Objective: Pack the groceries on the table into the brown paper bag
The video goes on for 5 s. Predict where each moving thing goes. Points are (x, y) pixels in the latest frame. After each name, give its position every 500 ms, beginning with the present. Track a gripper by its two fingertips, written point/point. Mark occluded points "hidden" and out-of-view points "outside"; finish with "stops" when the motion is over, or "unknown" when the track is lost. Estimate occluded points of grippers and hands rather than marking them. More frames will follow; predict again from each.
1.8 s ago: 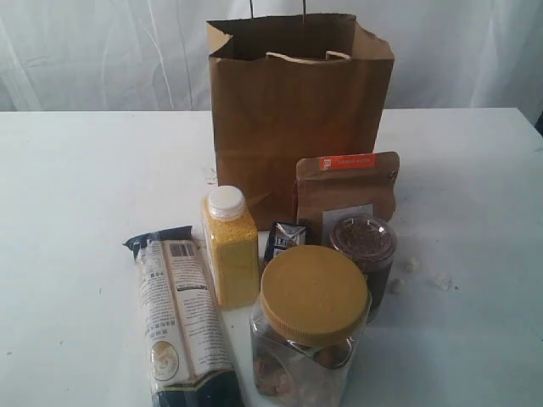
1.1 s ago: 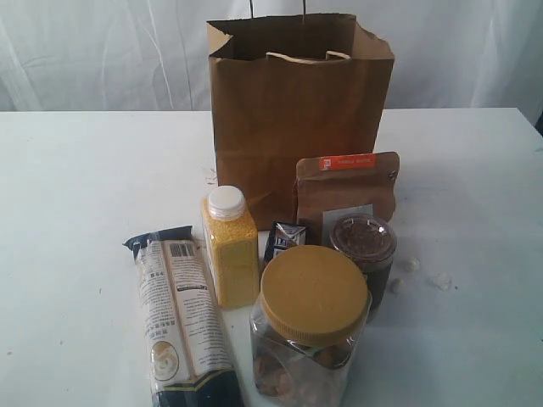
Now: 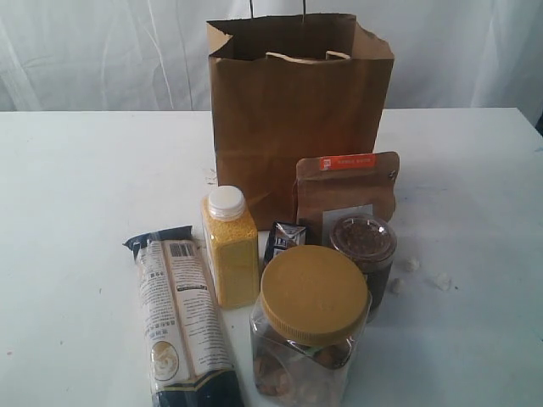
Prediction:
dark jar with clear lid: (362, 267) (362, 267) (362, 267) (362, 267) (362, 267) (361, 267) (360, 267) (358, 268) (359, 268) (368, 271) (357, 200)
robot's right gripper: outside outside outside (494, 288)/(494, 288) (390, 273)/(428, 260) (354, 202)/(408, 187) (331, 253)/(384, 231) (325, 267)/(374, 240) (330, 265)/(376, 240) (334, 267)/(380, 241) (380, 209)/(437, 176)

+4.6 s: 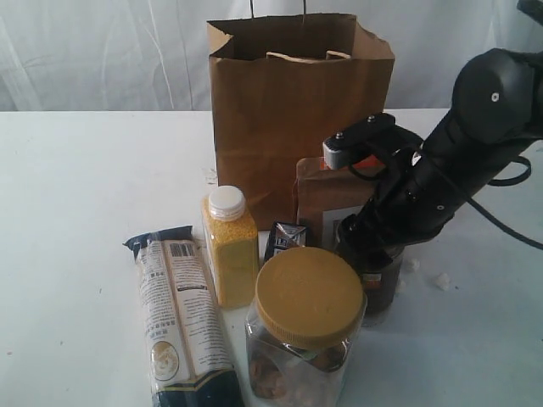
dark jar with clear lid: (370, 271) (354, 183) (338, 94) (322, 5) hidden hidden hidden hidden hidden hidden hidden
robot's right gripper: (341, 267)/(386, 238) (390, 165)/(455, 135) outside outside (288, 1)/outside (288, 26)/(343, 8) (289, 42)/(343, 23) (291, 49)/(344, 29) (300, 62)/(351, 35) (298, 60)/(352, 32) (295, 59)/(354, 31)

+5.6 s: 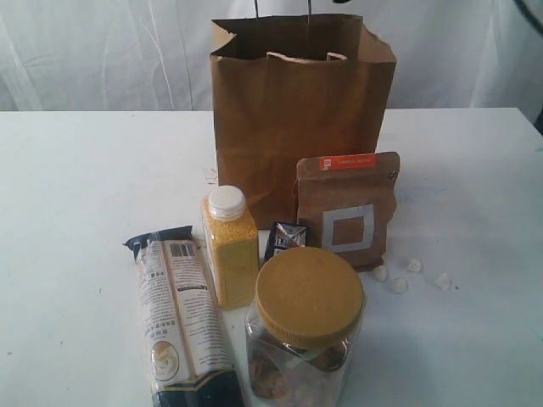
robot's right gripper: outside (452, 24)/(473, 14) (515, 23)/(521, 23) outside outside outside outside outside stops

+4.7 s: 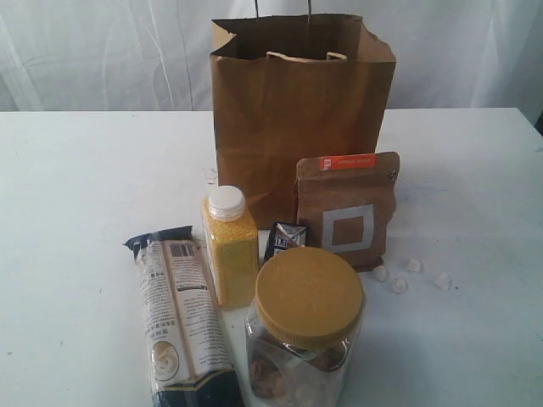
robot's left gripper: outside outside outside outside (10, 220)/(12, 221) (172, 192)/(175, 193) (167, 155)/(170, 155) (202, 126)/(206, 125) (195, 138)/(226, 136) (188, 129)/(234, 133) (177, 167)/(251, 145)

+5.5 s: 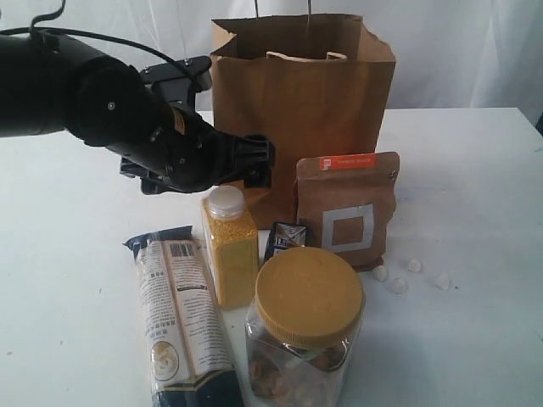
yellow grain bottle with white cap: (231, 248) (231, 248) (231, 248) (219, 227) (180, 190) (200, 64) (264, 6) (273, 16) (282, 27) (246, 45) (246, 63)
robot's left gripper: (196, 187)/(272, 170) (198, 214)/(272, 196) (193, 226)/(261, 206) (196, 199)/(245, 188) (148, 172)/(204, 177) outside outside outside outside outside/(286, 26) (252, 22)/(290, 54)

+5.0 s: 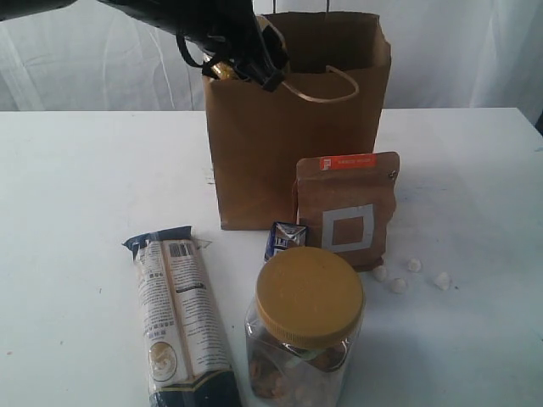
robot's left gripper: (252, 22)/(290, 54) (249, 10)/(293, 42) outside outside outside outside outside outside outside stops

